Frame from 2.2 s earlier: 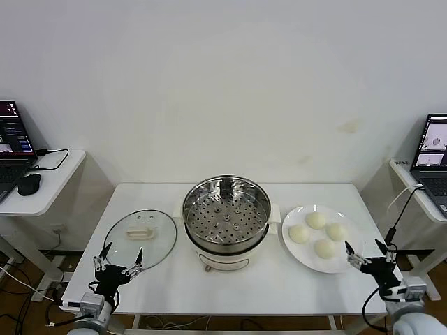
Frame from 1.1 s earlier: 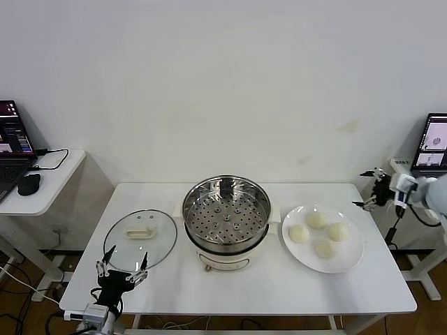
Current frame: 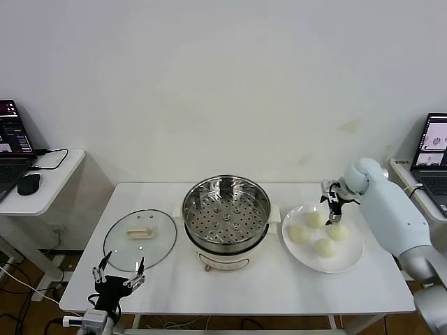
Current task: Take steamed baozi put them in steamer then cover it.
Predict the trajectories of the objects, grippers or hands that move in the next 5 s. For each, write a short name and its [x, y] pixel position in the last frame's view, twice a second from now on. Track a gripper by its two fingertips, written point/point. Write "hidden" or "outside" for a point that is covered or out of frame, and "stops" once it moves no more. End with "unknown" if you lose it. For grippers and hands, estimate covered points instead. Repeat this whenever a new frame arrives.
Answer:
white baozi: [316, 220] [316, 220] [316, 220] [316, 220] [311, 215] [285, 193] [259, 171] [240, 169] [226, 182] [219, 193] [222, 194]
robot's left gripper: [112, 253]/[143, 259] [111, 254]/[142, 260] [111, 255]/[142, 260] [109, 256]/[141, 261] [110, 254]/[142, 259] [110, 252]/[141, 257] [104, 252]/[137, 256] [103, 252]/[136, 256] [100, 254]/[134, 258] [103, 256]/[136, 259] [105, 257]/[137, 260]
robot's right gripper: [324, 206]/[328, 227] [320, 211]/[323, 232] [318, 212]/[321, 232] [319, 215]/[321, 230] [320, 211]/[321, 225] [306, 175]/[308, 190] [256, 155]/[264, 169] [230, 167]/[245, 176] [219, 182]/[236, 187] [213, 192]/[229, 196] [218, 193]/[234, 198]

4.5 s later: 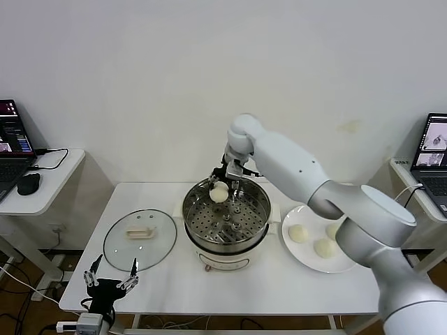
white baozi: [299, 233] [299, 233] [299, 233] [299, 233] [299, 233] [299, 233] [299, 233] [299, 233] [299, 233] [300, 232] [302, 213]
robot's left gripper: [103, 256]/[136, 259] [105, 257]/[137, 260] [106, 257]/[139, 260] [109, 254]/[141, 258] [112, 254]/[144, 259] [112, 256]/[144, 261] [111, 260]/[143, 264] [111, 261]/[143, 265] [111, 262]/[142, 266] [112, 262]/[143, 266] [112, 257]/[143, 261]
robot's right gripper: [213, 192]/[229, 196] [218, 193]/[234, 198] [217, 190]/[239, 198] [235, 157]/[251, 178] [293, 172]/[299, 197] [309, 209]/[313, 232] [307, 222]/[312, 244] [303, 223]/[308, 245] [299, 225]/[303, 246] [301, 227]/[304, 243] [304, 207]/[307, 223]

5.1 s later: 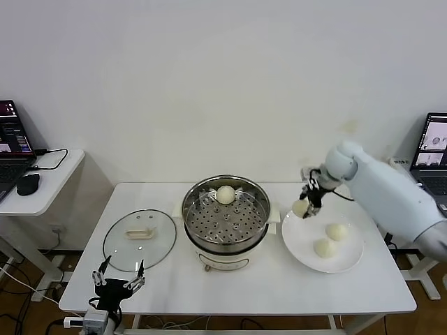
white baozi: [302, 208] [271, 191] [238, 191] [215, 205] [207, 213] stops
robot's left gripper: [111, 257]/[143, 261] [109, 252]/[141, 256] [107, 250]/[141, 254] [108, 248]/[142, 252] [112, 248]/[145, 252] [113, 248]/[145, 252] [117, 249]/[149, 253] [118, 253]/[151, 257] [118, 258]/[150, 262] [117, 262]/[149, 266] [119, 265]/[150, 268]
robot's right gripper: [301, 200]/[304, 217] [272, 178]/[276, 195] [235, 186]/[239, 203] [213, 203]/[216, 219] [206, 209]/[208, 227] [210, 199]/[211, 221] [247, 180]/[252, 203] [305, 195]/[311, 219] [327, 222]/[333, 246] [322, 231]/[328, 254] [322, 238]/[328, 260]

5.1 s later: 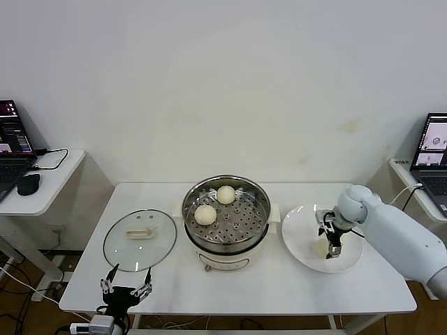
white baozi: [325, 248] [325, 248] [326, 244] [318, 226] [289, 195] [253, 190] [236, 205] [231, 217] [226, 229] [224, 233] [223, 233]
robot's left gripper: [119, 265]/[150, 269] [120, 264]/[151, 268] [120, 264]/[150, 267] [119, 262]/[150, 265] [115, 259]/[146, 262] [109, 261]/[142, 263] [110, 261]/[142, 263] [111, 260]/[143, 261] [113, 259]/[145, 261] [113, 259]/[146, 261] [117, 257]/[150, 260]
robot's right gripper: [322, 238]/[329, 260] [325, 238]/[331, 261] [329, 243]/[333, 260] [322, 222]/[327, 238] [284, 180]/[294, 196] [240, 187]/[257, 200] [224, 208]/[245, 214] [220, 225]/[240, 227] [217, 231]/[238, 233] [212, 234]/[238, 237] [218, 200]/[244, 212]

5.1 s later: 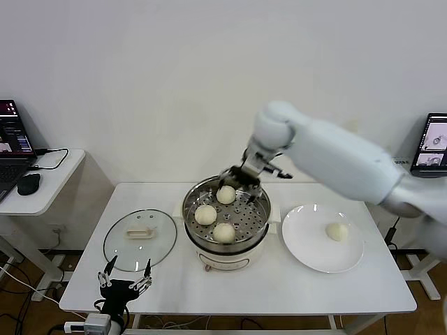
white baozi: [337, 231] [337, 231] [337, 231] [337, 231] [337, 231] [337, 231] [337, 231] [338, 229] [336, 215] [310, 188] [275, 191]
robot's right gripper: [226, 189]/[250, 205] [296, 171]/[305, 196] [329, 195]/[333, 218] [336, 217]/[342, 238] [337, 221]/[342, 242] [337, 221]/[342, 242] [335, 222]/[340, 243] [338, 225]/[341, 242] [339, 208]/[341, 225] [306, 174]/[309, 192] [267, 178]/[271, 196]

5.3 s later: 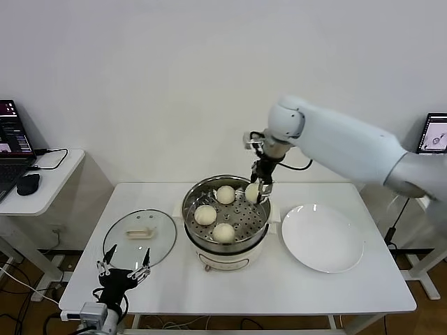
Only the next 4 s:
white baozi: [255, 193] [253, 199] [250, 206] [249, 211] stops
robot's left gripper: [117, 246]/[149, 250] [117, 245]/[149, 249] [119, 245]/[151, 249] [121, 246]/[152, 249] [121, 245]/[153, 246] [122, 241]/[153, 243] [112, 226]/[143, 232] [122, 213]/[139, 228] [132, 219]/[137, 236]
robot's right gripper: [254, 189]/[259, 206] [248, 201]/[252, 218] [247, 202]/[252, 222] [249, 188]/[252, 210] [261, 144]/[253, 168] [314, 132]/[290, 146] [357, 190]/[331, 190] [371, 224]/[345, 218] [379, 232]/[353, 225]

